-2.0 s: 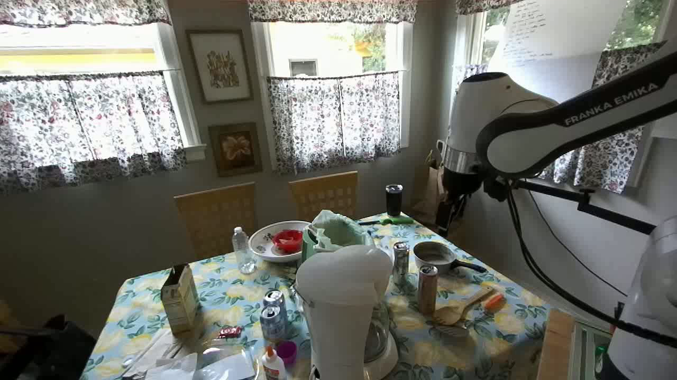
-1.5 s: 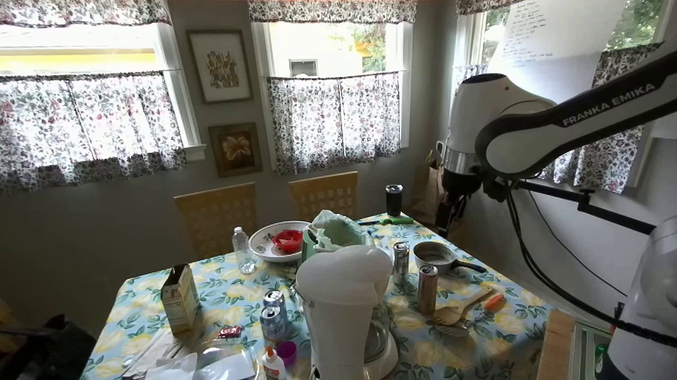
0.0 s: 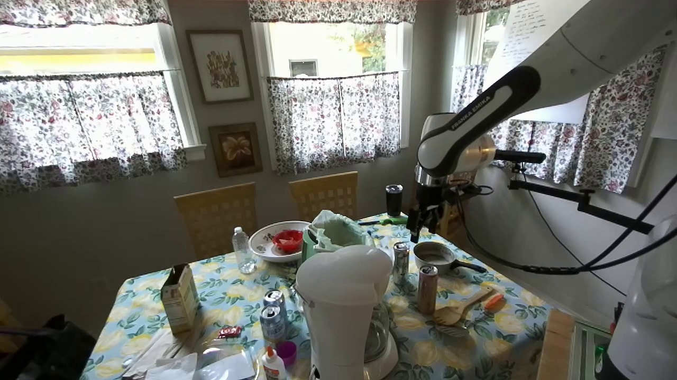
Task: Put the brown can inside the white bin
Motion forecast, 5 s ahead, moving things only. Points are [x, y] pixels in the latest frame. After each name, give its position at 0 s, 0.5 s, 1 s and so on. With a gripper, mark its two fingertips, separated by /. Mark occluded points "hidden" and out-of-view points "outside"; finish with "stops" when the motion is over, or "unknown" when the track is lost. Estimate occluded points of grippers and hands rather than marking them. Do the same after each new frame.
gripper: [432, 233]/[416, 242] [438, 249]/[419, 256] [443, 255]/[423, 260] [443, 263]/[428, 266] [439, 265]/[434, 266] [437, 264]/[433, 265] [436, 265]/[432, 266] stops

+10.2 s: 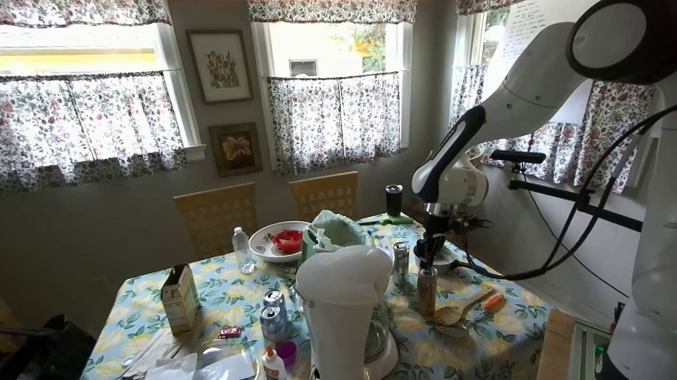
brown can: [426, 291] [426, 291] [426, 291] [427, 288] [427, 277] [422, 262] [413, 245] [393, 224] [373, 209] [358, 209] [352, 222]
gripper: [430, 265]/[424, 268] [430, 266]/[425, 269] [428, 266]/[427, 267] [427, 266]/[427, 266] [424, 256]/[424, 256] [421, 245]/[420, 245] [413, 227]/[413, 227] [394, 204]/[394, 205] [375, 185]/[375, 185] [361, 189]/[361, 189] [356, 202]/[356, 202]

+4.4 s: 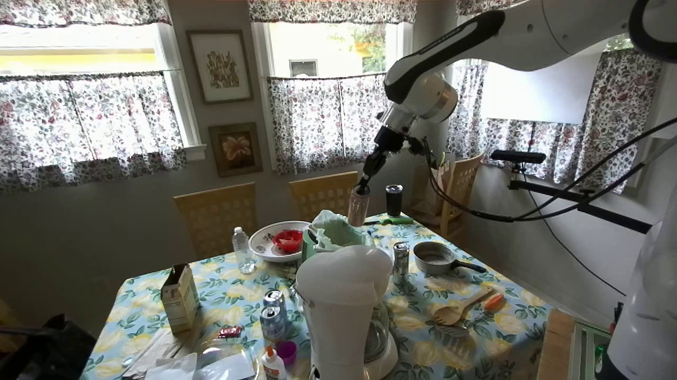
brown can: [359, 207] [353, 219] [349, 230] [346, 235] hidden hidden hidden hidden hidden hidden hidden
gripper: [363, 186]/[363, 186] [357, 199]/[357, 199] [353, 212]/[353, 212] [349, 220]/[349, 220] [349, 227]/[349, 227] [352, 235]/[352, 236] [353, 243]/[353, 243] [357, 244]/[355, 245] [360, 236]/[355, 237] [373, 226]/[365, 229] [393, 222]/[379, 228]

